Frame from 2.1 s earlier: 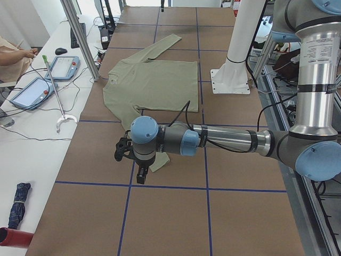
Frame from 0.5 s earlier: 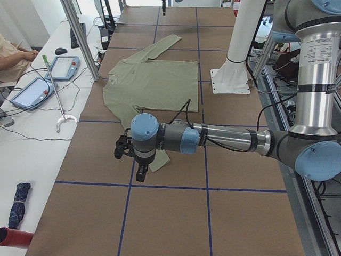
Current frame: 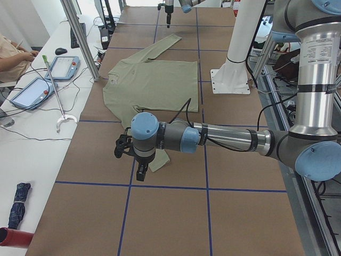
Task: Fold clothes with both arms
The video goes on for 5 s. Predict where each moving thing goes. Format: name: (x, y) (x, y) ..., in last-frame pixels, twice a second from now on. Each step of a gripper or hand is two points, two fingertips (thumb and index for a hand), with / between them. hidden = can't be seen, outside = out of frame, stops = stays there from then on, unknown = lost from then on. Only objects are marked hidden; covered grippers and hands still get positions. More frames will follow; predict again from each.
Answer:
human hand on the left: (33, 55)/(35, 58) (34, 54)/(35, 58) (35, 54)/(36, 57) (36, 54)/(38, 57) (38, 53)/(39, 57) (38, 53)/(40, 57) (34, 52)/(35, 55) (25, 44)/(26, 44) (16, 35)/(16, 34) (10, 28)/(8, 25) (12, 25)/(10, 22)
robot's left gripper: (142, 177)/(148, 158) (142, 178)/(148, 159) (142, 177)/(148, 158) (142, 176)/(147, 157) (142, 176)/(147, 157) (142, 175)/(147, 156) (141, 174)/(147, 155) (141, 173)/(147, 154) (141, 172)/(147, 153) (140, 170)/(147, 151) (140, 168)/(146, 149)
robot's right gripper: (169, 30)/(170, 27) (170, 35)/(172, 32) (171, 36)/(174, 33) (172, 36)/(174, 34) (173, 36)/(173, 36) (171, 35)/(171, 35) (159, 41)/(159, 41) (139, 53)/(139, 53) (133, 71)/(133, 71) (136, 79)/(136, 79) (134, 80)/(134, 80)

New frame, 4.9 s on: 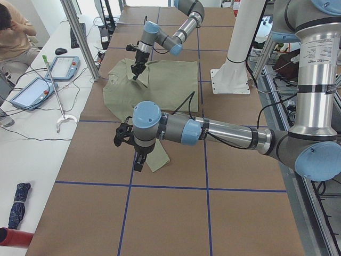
robot's left gripper: (140, 168)/(146, 150) (139, 167)/(146, 148) (139, 167)/(146, 148) (136, 166)/(144, 148) (141, 172)/(147, 155) (149, 171)/(153, 156) (153, 169)/(156, 156) (154, 172)/(157, 160) (155, 174)/(157, 162) stops
robot's right gripper: (134, 80)/(135, 80) (132, 81)/(132, 81) (127, 82)/(132, 82) (124, 70)/(132, 71) (130, 53)/(137, 54) (135, 38)/(143, 40) (138, 29)/(145, 30) stops

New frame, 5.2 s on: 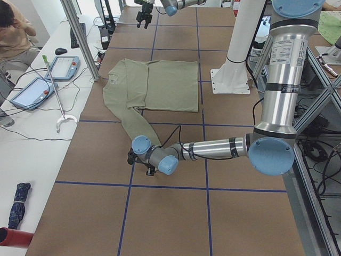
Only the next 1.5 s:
robot's left gripper: (154, 172)/(156, 163) (154, 173)/(156, 164) (155, 172)/(156, 166) (155, 165)/(155, 164)

